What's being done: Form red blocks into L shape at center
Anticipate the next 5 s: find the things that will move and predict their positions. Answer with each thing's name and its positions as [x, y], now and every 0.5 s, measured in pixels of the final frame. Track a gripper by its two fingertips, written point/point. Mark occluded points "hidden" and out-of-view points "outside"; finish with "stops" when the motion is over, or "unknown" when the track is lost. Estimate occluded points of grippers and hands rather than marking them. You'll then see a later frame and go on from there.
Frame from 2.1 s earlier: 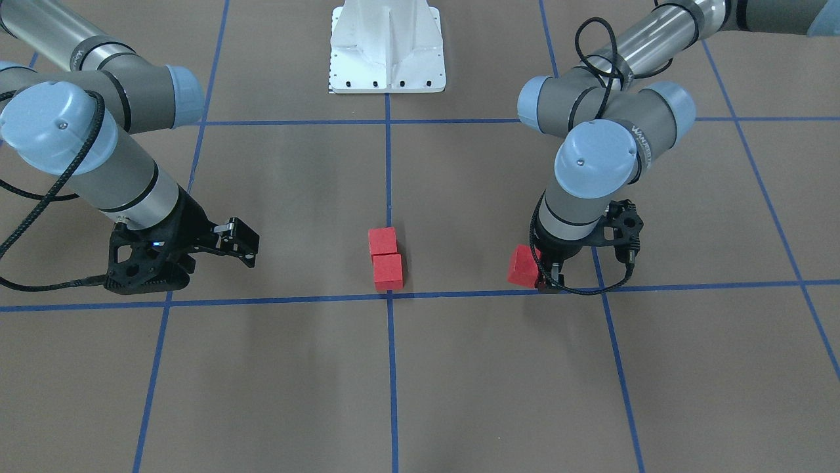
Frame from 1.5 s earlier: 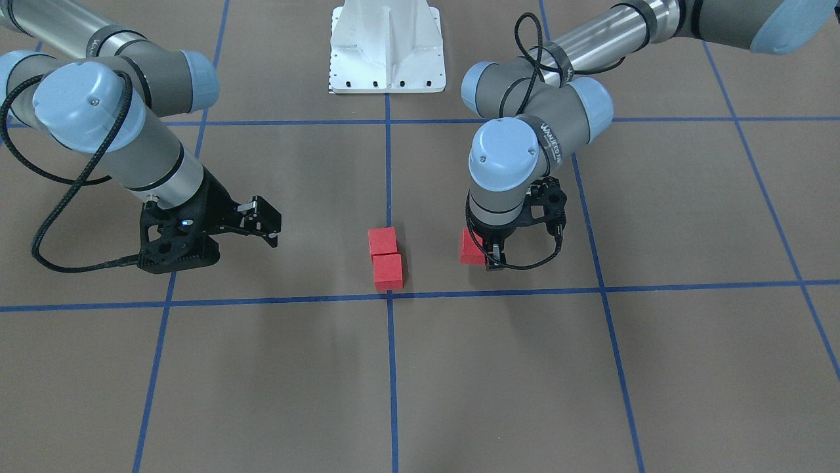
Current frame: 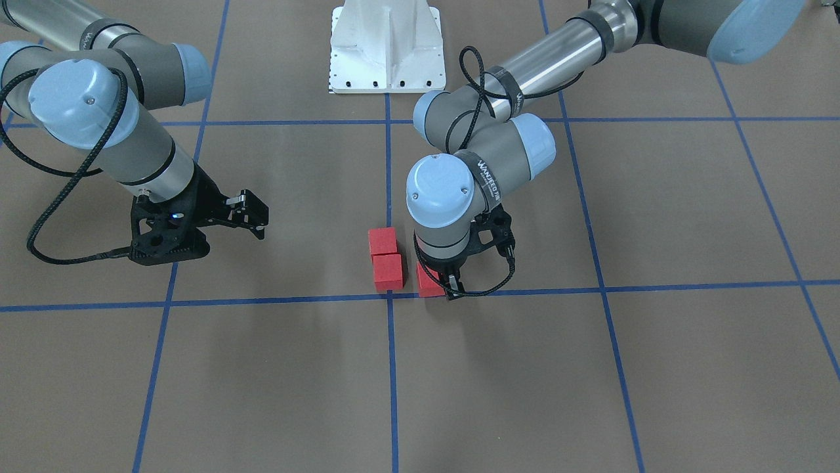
red block: [432, 279] [424, 274] [418, 271] stops
robot's left gripper: [442, 265]/[450, 291] [433, 262]/[440, 288] [429, 259]/[436, 285] [428, 258]/[434, 284] stops

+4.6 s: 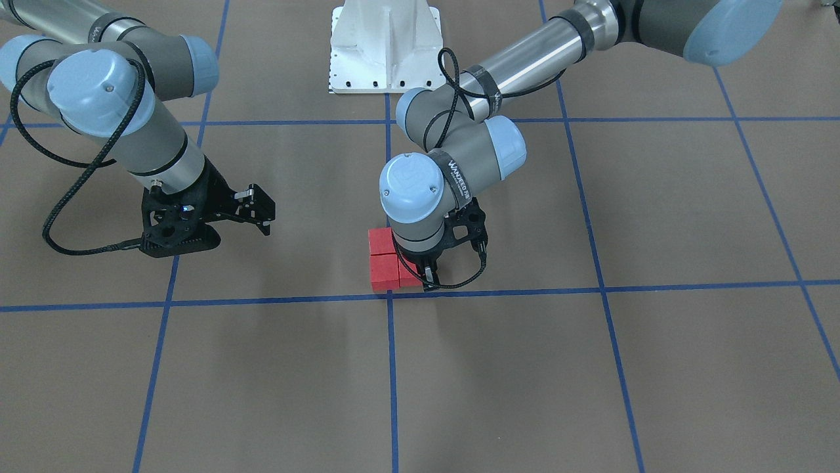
robot's left gripper: [423, 257]/[429, 282] [423, 256]/[429, 283] [418, 248]/[427, 286] [415, 243]/[423, 287] [447, 243]/[439, 289] [562, 232]/[529, 263] [714, 205]/[667, 218] outside/[813, 187] outside outside outside
robot's right gripper: [266, 231]/[212, 240] [266, 231]/[212, 240] [264, 232]/[210, 241] [262, 234]/[207, 243] [234, 246]/[177, 255] [124, 267]/[59, 276] outside outside outside outside outside

